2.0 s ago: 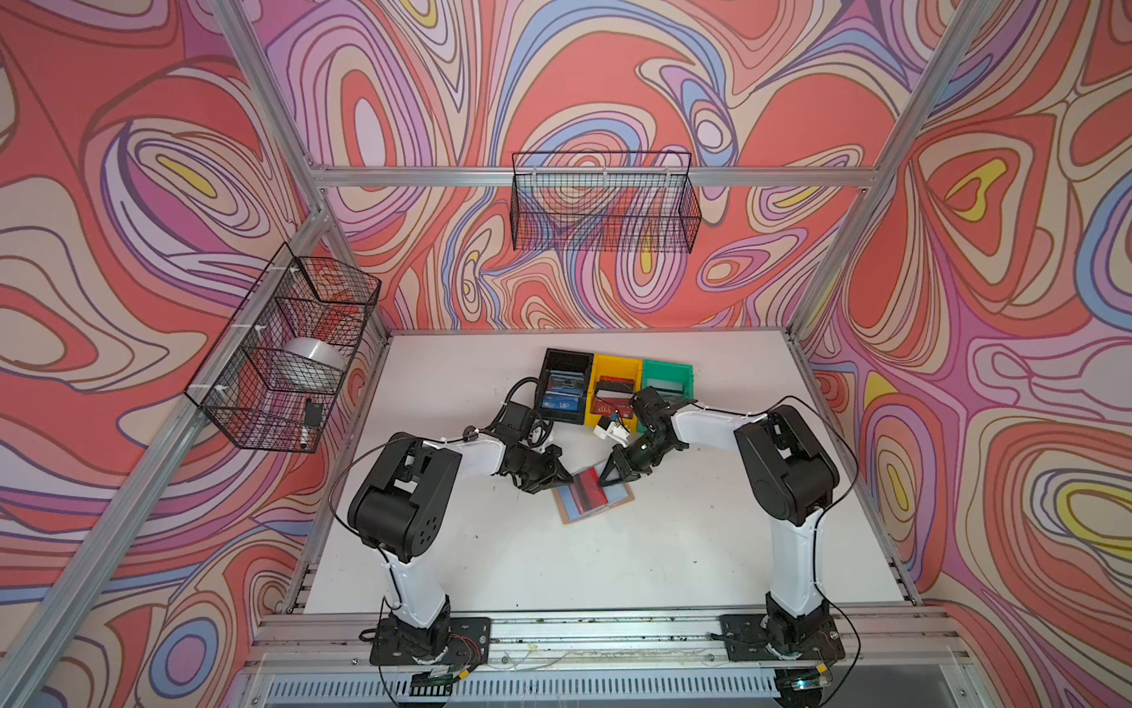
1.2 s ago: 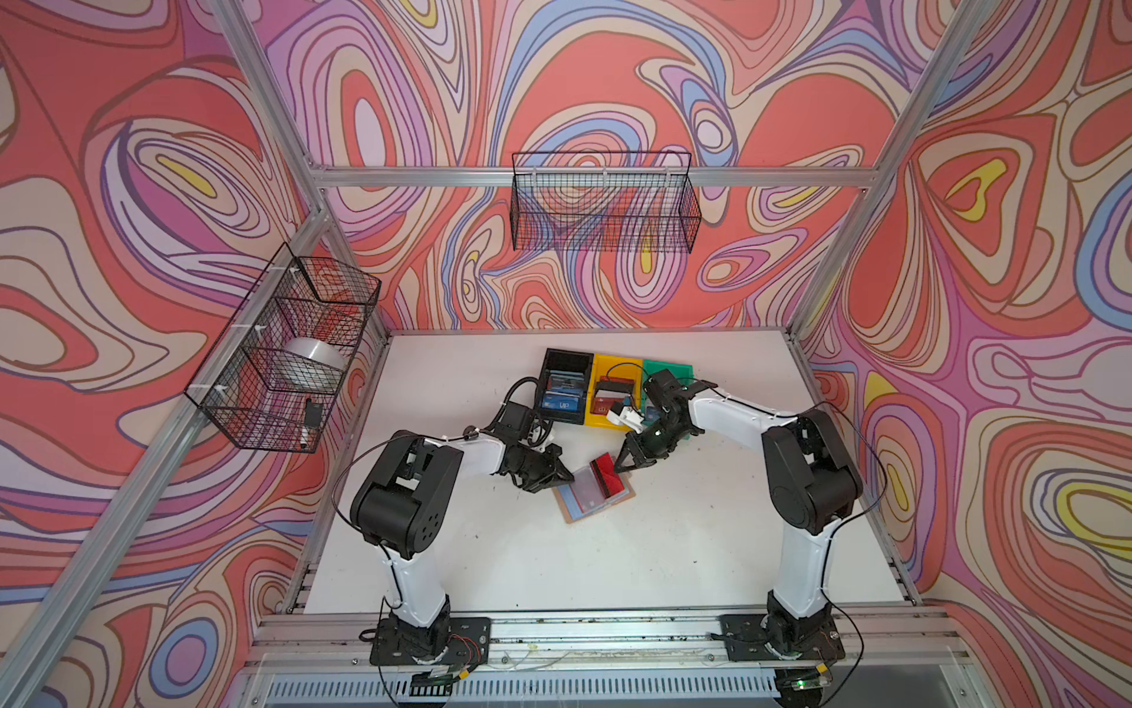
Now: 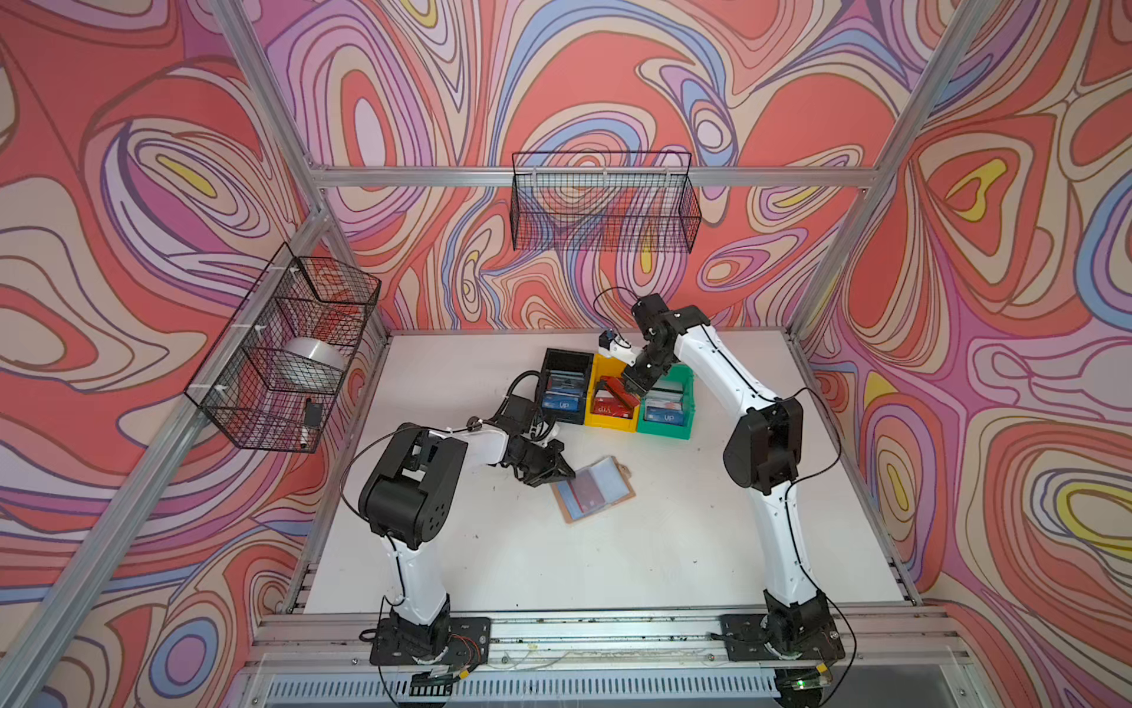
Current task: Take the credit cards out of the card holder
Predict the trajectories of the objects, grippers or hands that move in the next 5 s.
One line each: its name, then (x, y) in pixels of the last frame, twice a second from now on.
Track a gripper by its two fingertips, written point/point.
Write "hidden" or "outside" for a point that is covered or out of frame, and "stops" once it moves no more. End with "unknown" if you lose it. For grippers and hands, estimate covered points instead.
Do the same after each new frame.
robot's left gripper: (574, 477)/(574, 477) (574, 477)/(574, 477) (574, 477)/(574, 477) (574, 476)/(574, 476) (574, 476)/(574, 476) (573, 475)/(573, 475) (565, 466)/(565, 466) (559, 494)/(559, 494) (566, 485)/(566, 485) (573, 480)/(573, 480) (574, 479)/(574, 479)
robot's right gripper: (627, 389)/(628, 389) (623, 388)/(623, 388) (621, 392)/(621, 392) (618, 402)/(618, 402) (619, 405)/(620, 400) (615, 388)/(620, 379) (592, 449)/(598, 445) (574, 479)/(583, 475) (576, 491)/(585, 487) stops

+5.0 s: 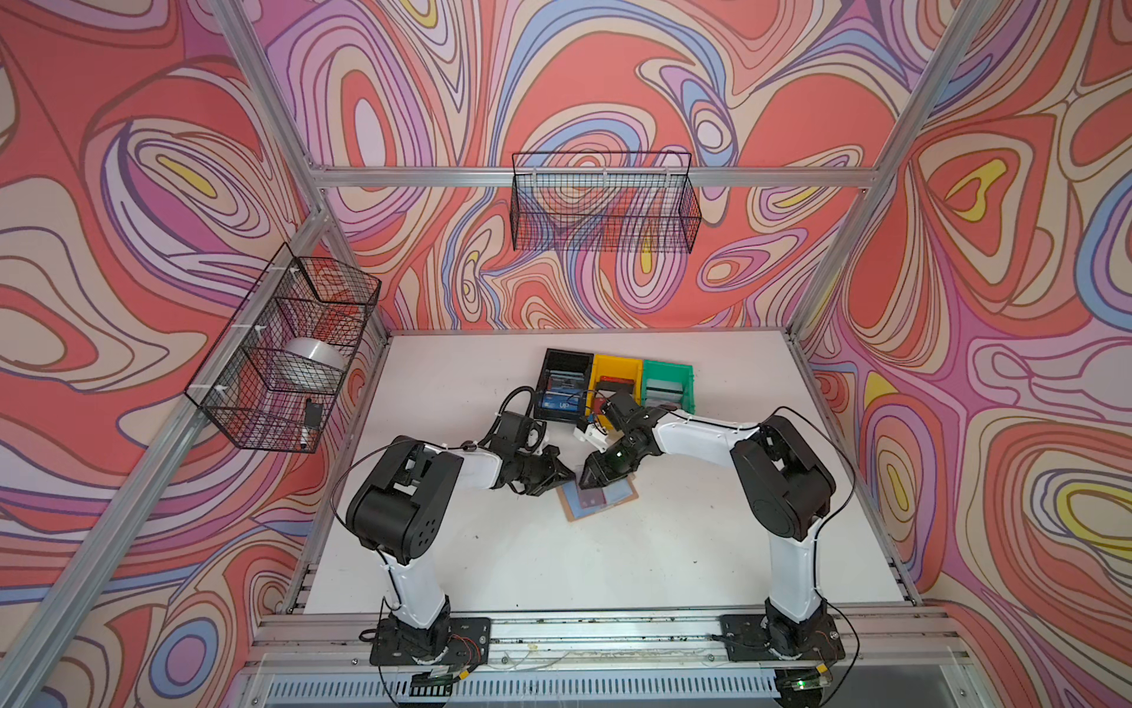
robot's left gripper: (574, 479)/(574, 479) (576, 478)/(576, 478) (577, 478)/(577, 478) (587, 481)/(587, 481) (592, 477)/(592, 477) (604, 477)/(604, 477) (600, 479)/(600, 479) (587, 487)/(587, 487) (577, 488)/(577, 488) stops
robot's right gripper: (583, 486)/(592, 483) (595, 477)/(605, 474) (597, 477)/(606, 474) (597, 477)/(606, 474) (605, 473)/(615, 470) (597, 461)/(606, 458) (595, 476)/(603, 474) (596, 484)/(603, 483) stops

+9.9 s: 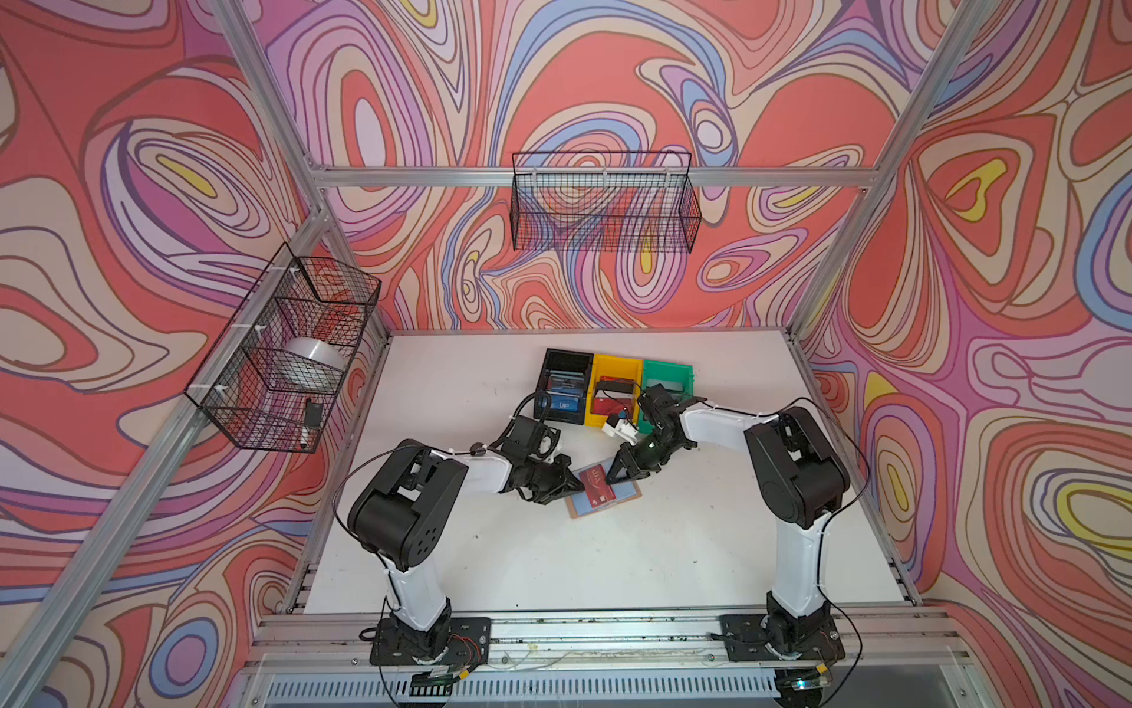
red card with gold lettering: (598, 485) (598, 485) (598, 485) (598, 485) (598, 485) (599, 485) (600, 485) (610, 480) (619, 476) (614, 423) (615, 391)
robot's right gripper: (606, 482)/(610, 482) (606, 483)/(609, 483) (610, 481)/(613, 480) (609, 480)/(612, 480) (608, 483)/(610, 483) (607, 483)/(607, 483) (610, 481)/(610, 481) (619, 477)/(619, 477) (628, 473)/(628, 473) (625, 421)/(625, 421) (625, 388)/(625, 387)

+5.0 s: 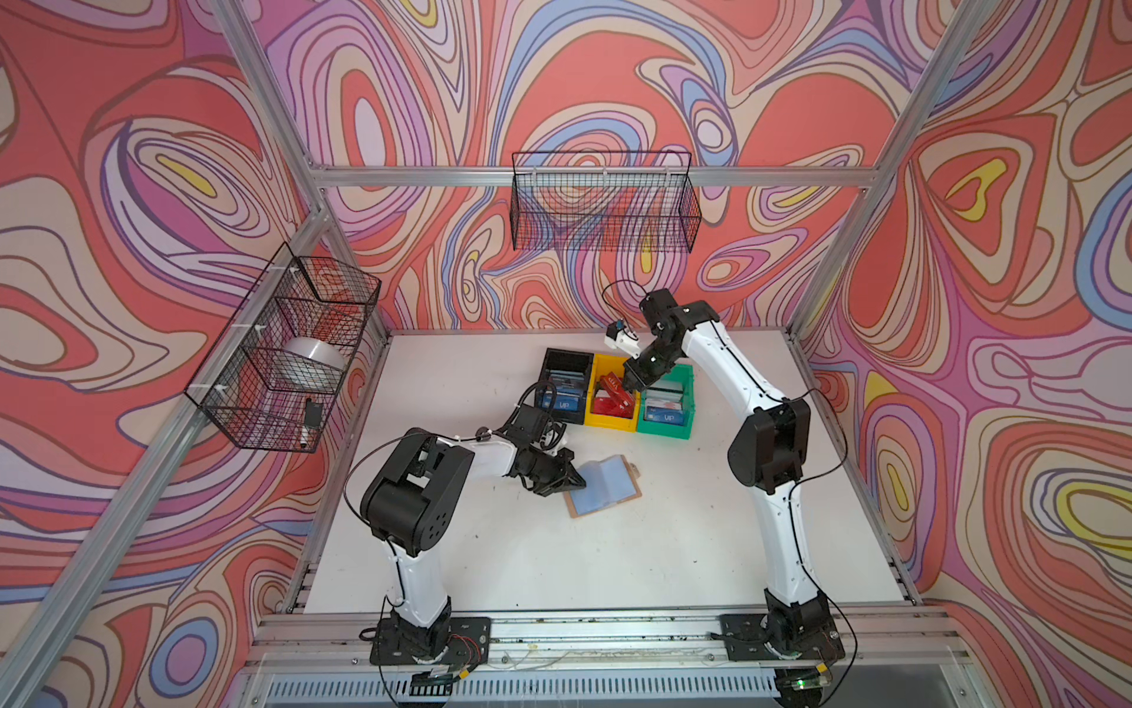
robot's left gripper: (585, 486)/(585, 486) (599, 454)/(599, 454) (581, 462)/(581, 462) (578, 461)/(578, 461) (578, 461)/(578, 461) (574, 460)/(575, 459) (559, 480)/(566, 475) (556, 481)/(566, 474) (558, 481)/(566, 475) (558, 483)/(566, 476) (544, 464)/(575, 448)
robot's right gripper: (625, 388)/(625, 387) (631, 390)/(632, 390) (620, 402)/(621, 402) (615, 408)/(616, 408) (613, 410)/(616, 403) (613, 378)/(621, 368) (621, 454)/(631, 448) (614, 464)/(624, 459) (613, 475)/(622, 471) (618, 469)/(629, 465) (636, 437)/(649, 432)

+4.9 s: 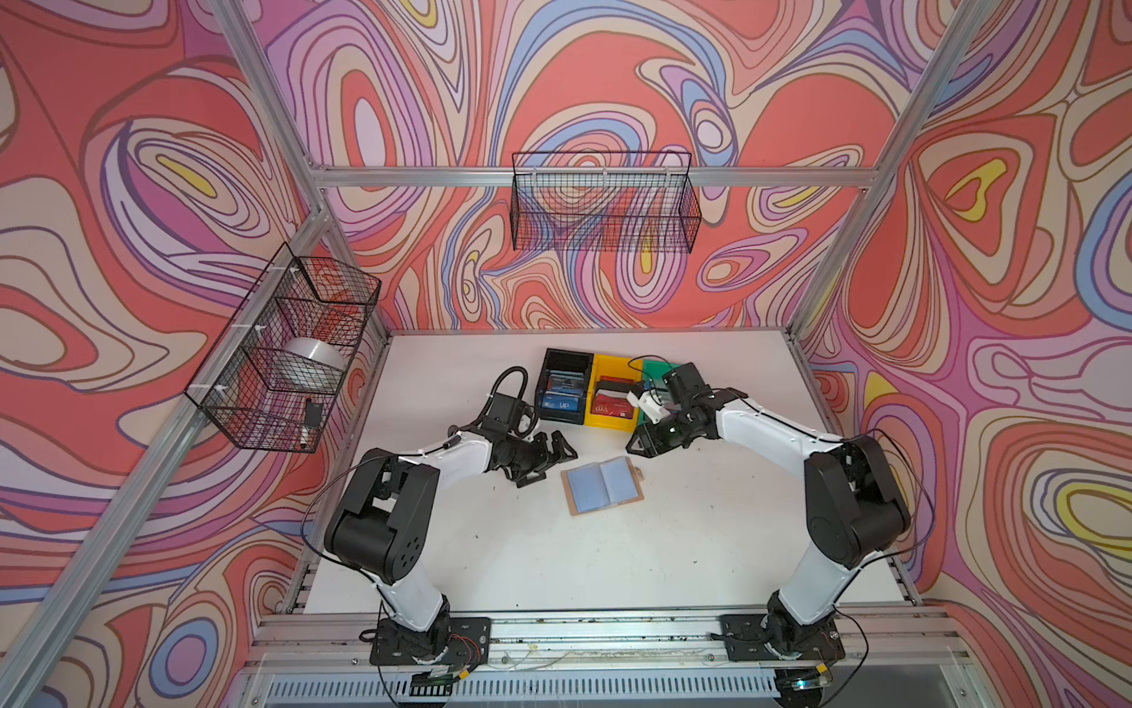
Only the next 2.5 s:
robot's left gripper: (548, 474)/(576, 456) (471, 403)/(511, 397) (421, 433)/(463, 426) (423, 443)/(465, 435) (427, 430)/(468, 425) (427, 431)/(468, 425)
robot's right gripper: (628, 449)/(640, 444) (713, 374)/(733, 372) (746, 405)/(767, 408) (734, 413)/(757, 415) (706, 411)/(742, 408) (709, 410)/(746, 408)

